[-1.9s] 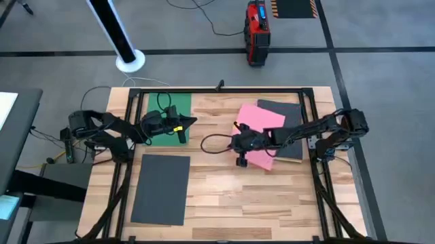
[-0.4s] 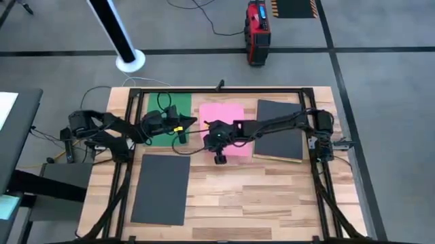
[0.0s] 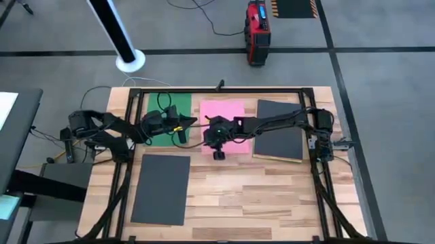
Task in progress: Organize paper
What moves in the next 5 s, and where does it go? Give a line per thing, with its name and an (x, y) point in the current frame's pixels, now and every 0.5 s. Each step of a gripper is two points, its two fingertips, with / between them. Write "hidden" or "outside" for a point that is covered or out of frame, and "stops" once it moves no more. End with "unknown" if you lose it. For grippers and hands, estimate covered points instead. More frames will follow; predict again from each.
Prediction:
right gripper: (203, 143)/(205, 145) (212, 134)/(213, 136) (219, 131)/(220, 133) (221, 128)/(222, 130) (217, 125)/(217, 127) (215, 125)/(216, 127) (216, 125)/(217, 127) (216, 125)/(217, 127) (218, 123)/(219, 125) (216, 121)/(216, 123) (226, 131)/(226, 133)

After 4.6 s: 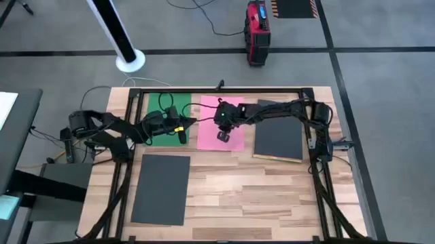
dark gray paper sheet: (279, 129) (279, 129) (279, 129) (279, 129) (279, 129) (278, 128) (273, 133) (267, 141) (257, 150) (239, 163) (211, 171)
left gripper: (197, 119)/(197, 121) (197, 119)/(197, 121) (197, 119)/(197, 121) (197, 119)/(197, 121) (197, 119)/(197, 121) (197, 119)/(197, 121) (197, 120)/(197, 122) (200, 124)/(200, 126) (199, 129)/(199, 132) (182, 133)/(182, 135) (172, 129)/(172, 131)
right gripper: (215, 121)/(215, 123) (228, 133)/(229, 135) (242, 146)/(243, 148) (250, 151)/(250, 154) (253, 152)/(254, 156) (255, 153)/(256, 156) (251, 156)/(252, 159) (248, 159)/(249, 162) (240, 166)/(241, 169) (226, 178)/(227, 180) (197, 187)/(198, 189)

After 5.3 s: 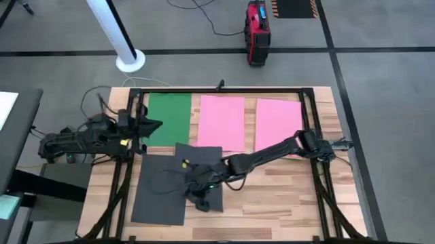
dark gray paper sheet: (199, 177) (193, 178) (187, 179) (183, 180) (182, 181) (182, 181) (180, 177) (176, 171) (176, 169) stops
left gripper: (163, 122)/(163, 124) (163, 121)/(163, 123) (162, 120)/(162, 122) (161, 119)/(161, 121) (159, 119)/(159, 121) (156, 120)/(156, 122) (151, 121)/(151, 123) (152, 123)/(152, 125) (152, 123)/(152, 125) (153, 123)/(153, 125) (172, 141)/(171, 143)
right gripper: (184, 193)/(186, 195) (175, 197)/(177, 201) (167, 201)/(169, 207) (163, 203)/(165, 210) (178, 200)/(180, 205) (190, 197)/(192, 199) (191, 191)/(193, 193) (192, 181)/(194, 183) (202, 171)/(204, 173) (212, 161)/(213, 163) (215, 165)/(216, 167)

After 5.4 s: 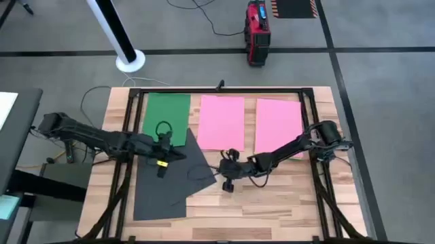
dark gray paper sheet: (175, 167) (175, 167) (176, 168) (174, 172) (171, 178) (168, 184) (168, 186) (167, 187) (165, 190) stops
dark gray paper sheet: (162, 185) (162, 185) (162, 185) (160, 186) (158, 188) (155, 190) stops
left gripper: (187, 156)/(186, 158) (193, 162)/(193, 164) (201, 169)/(200, 171) (204, 175)/(202, 177) (203, 180)/(202, 183) (203, 186)/(202, 188) (200, 190)/(199, 192) (193, 196)/(192, 198) (189, 201)/(188, 203) (187, 204)/(185, 206) (192, 200)/(191, 202)

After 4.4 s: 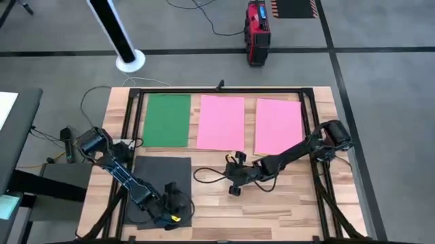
dark gray paper sheet: (163, 192) (163, 192) (163, 192) (160, 192) (157, 192) (156, 192) stops
left gripper: (186, 205)/(184, 207) (191, 201)/(190, 203) (194, 198)/(193, 200) (187, 201)/(186, 203) (182, 207)/(181, 209) (171, 214)/(170, 216) (159, 221)/(157, 223) (151, 224)/(150, 226) (148, 223)/(147, 225) (158, 218)/(157, 220) (175, 211)/(174, 213)
right gripper: (223, 173)/(224, 175) (223, 173)/(224, 175) (223, 173)/(224, 175) (223, 173)/(224, 175) (223, 173)/(224, 175) (223, 174)/(224, 176) (224, 175)/(224, 177) (224, 175)/(224, 177) (224, 175)/(224, 177) (228, 175)/(228, 177) (234, 175)/(235, 177)

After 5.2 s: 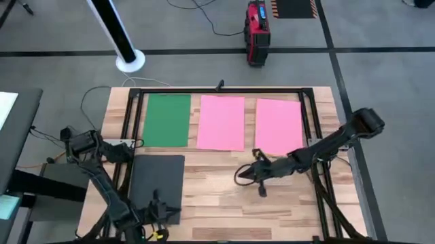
left gripper: (181, 209)/(181, 211) (194, 190)/(194, 192) (207, 171)/(207, 173) (220, 152)/(220, 155) (214, 140)/(214, 142) (202, 130)/(202, 132) (201, 129)/(201, 131) (200, 132)/(200, 134) (201, 132)/(201, 134) (202, 133)/(202, 135) (205, 129)/(205, 131)
right gripper: (237, 175)/(238, 177) (246, 167)/(246, 169) (254, 159)/(254, 161) (262, 150)/(262, 152) (270, 154)/(270, 156) (276, 155)/(276, 157) (280, 152)/(280, 154) (279, 149)/(279, 151) (276, 137)/(276, 139) (276, 132)/(276, 134) (273, 136)/(273, 140)

